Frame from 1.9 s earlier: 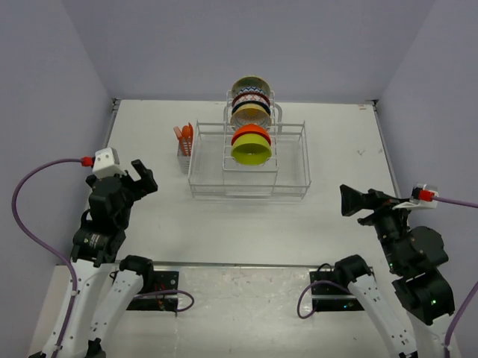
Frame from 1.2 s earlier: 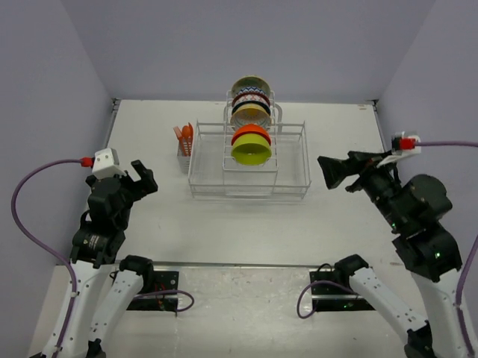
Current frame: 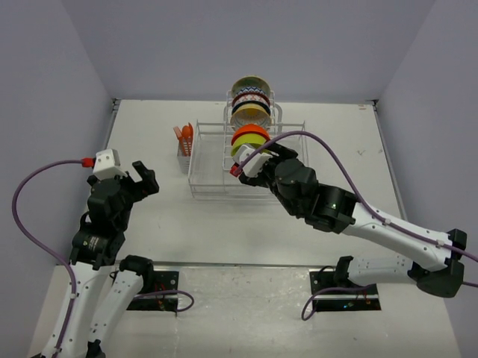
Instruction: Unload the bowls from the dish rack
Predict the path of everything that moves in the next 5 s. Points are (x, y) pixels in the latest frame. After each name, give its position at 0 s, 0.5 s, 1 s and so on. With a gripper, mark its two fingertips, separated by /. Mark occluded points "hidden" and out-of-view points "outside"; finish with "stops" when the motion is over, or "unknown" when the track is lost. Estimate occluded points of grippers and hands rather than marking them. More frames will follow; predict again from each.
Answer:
lime green bowl: (251, 149) (251, 149) (251, 149) (251, 148) (251, 148) (253, 148) (257, 146) (281, 131) (337, 107) (344, 121) (340, 137)
robot's left gripper: (124, 179)/(152, 171) (130, 179)/(158, 172) (132, 179)/(160, 173) stops
robot's right gripper: (257, 160)/(270, 141) (254, 148)/(262, 136) (253, 142)/(257, 137) (258, 138)/(259, 137) (259, 139)/(260, 137) (262, 137)/(263, 136) (270, 134)/(271, 134) (296, 123)/(297, 122) (366, 99)/(366, 99) (357, 137)/(358, 137) (346, 152)/(346, 152)

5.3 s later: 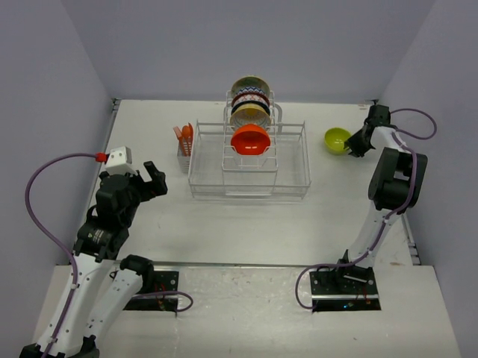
orange bowl: (250, 139) (250, 139) (250, 139) (250, 139) (250, 139) (250, 139) (250, 139) (251, 138) (256, 131) (302, 116) (345, 110)
robot's right gripper: (346, 149)/(350, 154) (345, 138)/(360, 157) (292, 144)/(316, 142) (255, 145)/(268, 132) (262, 134)/(271, 124) (258, 131)/(263, 125) (262, 128)/(262, 128) (263, 128)/(264, 127) (270, 121)/(271, 121) (307, 106)/(308, 106) (365, 126)/(366, 127)

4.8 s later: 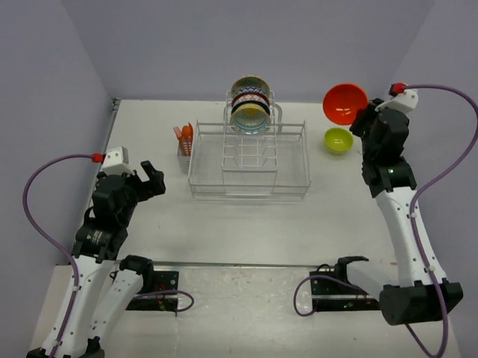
orange bowl: (345, 104) (346, 124) (344, 127) (340, 137) (340, 140) stops
robot's right gripper: (360, 111)/(361, 111) (353, 140)/(354, 140) (351, 139)/(351, 140) (346, 146)/(349, 149) (344, 139)/(353, 150) (348, 136)/(358, 147) (324, 121)/(329, 123) (263, 123)/(287, 110) (258, 113)/(269, 101) (258, 109)/(261, 105) (260, 107)/(260, 107)

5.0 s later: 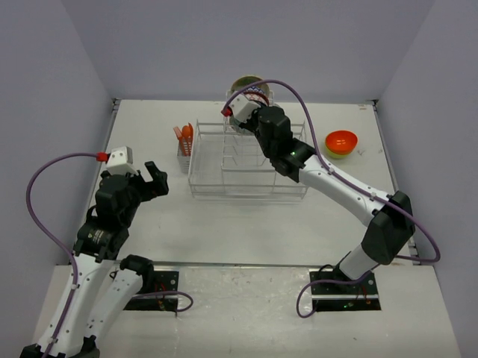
yellow sun-patterned bowl: (249, 119) (249, 118) (250, 114) (252, 116) (252, 111) (255, 107) (254, 131) (198, 127) (129, 116) (133, 140) (143, 161)
robot's left gripper: (137, 178)/(165, 173) (137, 178)/(165, 173) (137, 178)/(165, 173) (137, 178)/(165, 173) (137, 167)/(165, 163) (183, 102)/(212, 110) (222, 129)/(240, 136) (224, 130)/(225, 130) (116, 120)/(117, 119) (127, 154)/(127, 154) (141, 180)/(142, 180)
robot's right gripper: (260, 107)/(260, 107) (261, 109)/(261, 108) (264, 105)/(265, 104) (266, 107)/(267, 106) (273, 102)/(274, 102) (265, 119)/(265, 119) (270, 135)/(271, 135) (257, 138)/(274, 136) (281, 136)/(310, 133) (284, 165)/(310, 159) (281, 163)/(306, 156)

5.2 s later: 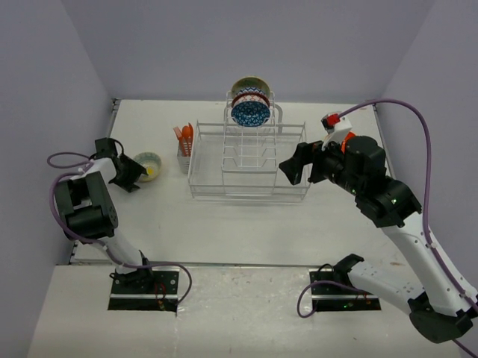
blue patterned bowl: (251, 111) (251, 111) (251, 111) (251, 111) (251, 111) (251, 111) (252, 112) (253, 111) (254, 110) (276, 120) (328, 149)
robot's left gripper: (138, 186)/(146, 175) (119, 164)/(137, 144) (124, 173)/(151, 166) (129, 178)/(156, 171) stops
robot's right gripper: (281, 164)/(306, 156) (278, 154)/(305, 142) (263, 113)/(282, 101) (258, 111)/(268, 101) (261, 104)/(264, 101) (263, 103)/(265, 102) (265, 104)/(266, 103) (266, 104)/(268, 102) (271, 98)/(272, 97) (288, 98)/(289, 98) (371, 150)/(372, 151)

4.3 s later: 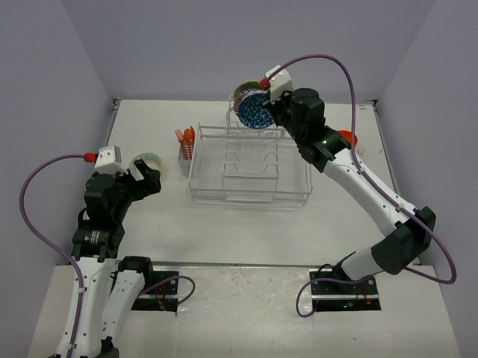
blue patterned bowl: (257, 110) (310, 139) (355, 167) (352, 173) (348, 180) (346, 184) (346, 184) (346, 184) (346, 184) (346, 184) hidden
robot's right gripper: (273, 99)/(275, 98) (364, 117)/(366, 117) (360, 180)/(361, 181) (354, 193)/(354, 193) (350, 192)/(357, 200) (355, 155)/(373, 173) (289, 124)/(320, 120) (269, 103)/(292, 89) (261, 100)/(276, 88) (261, 99)/(270, 91) (264, 97)/(267, 94)

